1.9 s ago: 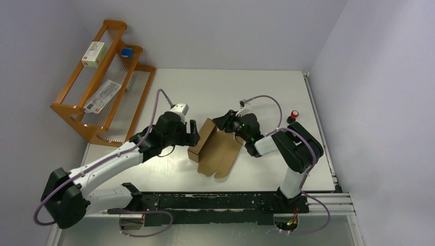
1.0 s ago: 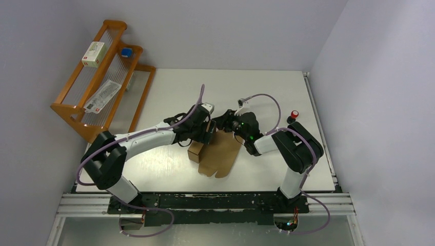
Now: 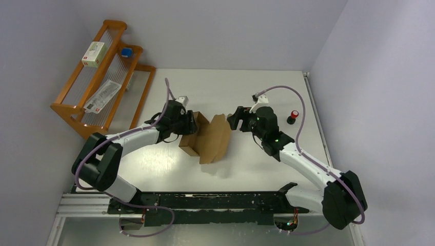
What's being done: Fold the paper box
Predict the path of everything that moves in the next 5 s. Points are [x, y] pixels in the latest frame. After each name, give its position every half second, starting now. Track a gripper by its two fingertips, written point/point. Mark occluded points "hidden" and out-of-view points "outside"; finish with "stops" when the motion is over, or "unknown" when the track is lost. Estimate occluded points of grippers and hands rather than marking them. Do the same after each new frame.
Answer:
brown cardboard box: [205, 137] [204, 137] [203, 137] [202, 137] [202, 138] [202, 137] [202, 133] [202, 128] stops
robot's left gripper: [190, 129]/[198, 129] [198, 133]/[205, 130] [190, 134]/[202, 129] [170, 127]/[186, 122] [160, 114]/[178, 111] [138, 110]/[160, 109] [136, 111]/[158, 111] [146, 111]/[166, 115] [156, 102]/[173, 109] [167, 104]/[180, 116] [168, 107]/[181, 118]
robot's right gripper: [228, 118]/[242, 117] [227, 115]/[242, 114] [220, 114]/[235, 112] [200, 120]/[216, 114] [203, 123]/[212, 118] [209, 118]/[209, 118] [206, 109]/[206, 109] [201, 114]/[202, 108] [219, 111]/[224, 100] [230, 120]/[235, 110] [229, 117]/[235, 105]

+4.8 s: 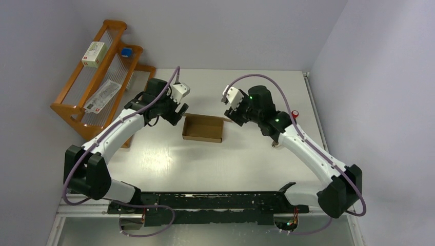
robot's left gripper: [168, 106]/[181, 118] [167, 106]/[179, 117] [172, 104]/[181, 113] [173, 105]/[182, 115] [173, 105]/[181, 114] [173, 105]/[180, 114] [179, 108]/[182, 116] [179, 113]/[181, 118] [182, 115]/[183, 115] [183, 111]/[183, 112] [184, 115]/[184, 115]
robot's right gripper: [231, 115]/[238, 103] [223, 124]/[228, 114] [226, 121]/[228, 116] [227, 119]/[229, 115] [226, 120]/[227, 117] [227, 118]/[227, 118] [226, 118]/[226, 118] [226, 118]/[226, 118] [226, 118]/[226, 118] [225, 112]/[225, 112] [223, 113]/[223, 113]

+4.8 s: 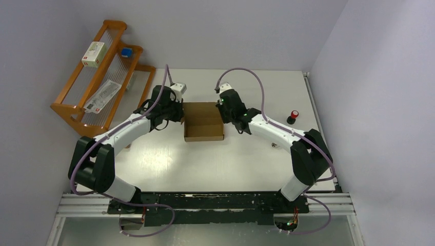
brown cardboard box: [203, 122] [204, 122] [205, 123] [205, 128] [203, 132] [203, 135] stops
robot's left gripper: [184, 115]/[184, 115] [186, 115]/[186, 115] [187, 117]/[187, 117] [186, 120]/[187, 120] [186, 124]/[187, 124] [183, 130]/[185, 130] [181, 133]/[184, 133] [175, 130]/[186, 130] [169, 120]/[186, 119] [174, 118]/[187, 117] [177, 133]/[186, 133]
robot's right gripper: [224, 114]/[224, 114] [224, 113]/[224, 113] [225, 116]/[225, 116] [224, 120]/[224, 120] [224, 125]/[224, 125] [222, 133]/[228, 133] [218, 136]/[236, 136] [217, 117]/[235, 118] [215, 119]/[232, 118] [214, 125]/[231, 123] [216, 133]/[231, 132]

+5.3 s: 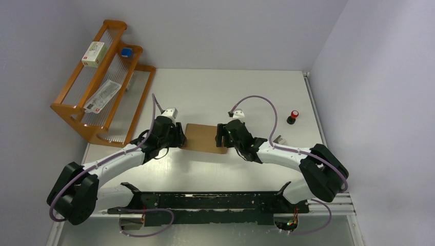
brown cardboard box: [205, 138] [205, 137] [205, 136] [205, 135] [205, 135] [205, 135] [205, 135] [204, 133] [202, 130] [201, 130] [203, 133]
robot's left gripper: [178, 138]/[186, 138] [177, 138]/[187, 138] [181, 136]/[188, 136] [184, 135]/[190, 135] [174, 129]/[189, 127] [170, 130]/[184, 126] [168, 125]/[182, 121] [168, 124]/[181, 121] [164, 115]/[177, 111] [156, 110]/[170, 106] [161, 123]/[175, 119]
robot's right gripper: [216, 137]/[231, 136] [219, 136]/[232, 135] [221, 137]/[231, 137] [220, 134]/[229, 134] [220, 134]/[233, 130] [205, 153]/[214, 140] [204, 152]/[207, 142] [206, 146]/[207, 142] [203, 139]/[203, 139] [202, 130]/[202, 130] [204, 144]/[204, 143]

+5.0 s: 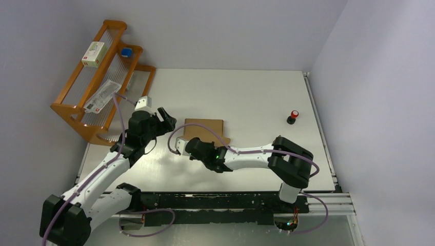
brown cardboard box: [204, 133] [204, 133] [205, 133] [205, 133] [205, 135] [205, 135] [206, 135] [205, 135] [204, 133] [212, 125] [214, 123]
robot's left gripper: [162, 123]/[175, 119] [170, 129]/[183, 126] [177, 132]/[188, 130] [180, 131]/[189, 130] [180, 125]/[191, 124] [170, 123]/[183, 117] [172, 140]/[185, 135] [180, 145]/[190, 140] [182, 144]/[192, 139] [185, 139]/[194, 133] [191, 134]/[199, 128]
robot's right gripper: [204, 144]/[204, 143] [205, 144]/[211, 132] [219, 131]/[232, 125] [221, 134]/[228, 133] [220, 141]/[229, 138] [208, 144]/[221, 133] [215, 120]/[226, 115] [218, 125]/[223, 123] [220, 126]/[221, 126] [224, 127]/[225, 128] [226, 133]/[227, 134]

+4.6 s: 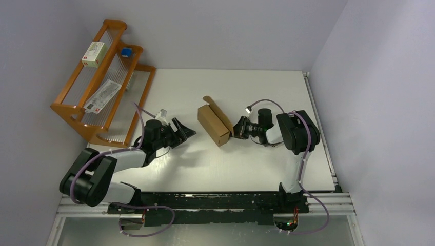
brown cardboard box: [215, 122] [214, 123] [213, 123] [209, 124] [207, 127] [207, 128] stops
robot's left gripper: [187, 138]/[195, 132] [194, 134]/[201, 129] [201, 129]/[205, 127] [203, 130]/[206, 128] [203, 137]/[206, 136] [192, 133]/[201, 131] [170, 118]/[184, 116] [167, 109]/[181, 112] [173, 109]/[185, 114] [178, 113]/[188, 119] [181, 115]/[188, 120]
robot's right gripper: [226, 133]/[226, 134] [227, 132]/[228, 133] [227, 119]/[229, 119] [213, 118]/[215, 118] [205, 123]/[207, 122] [214, 113]/[221, 109] [225, 115]/[237, 110] [224, 131]/[236, 126] [224, 132]/[231, 130] [226, 132]/[228, 131] [227, 131]/[228, 131]

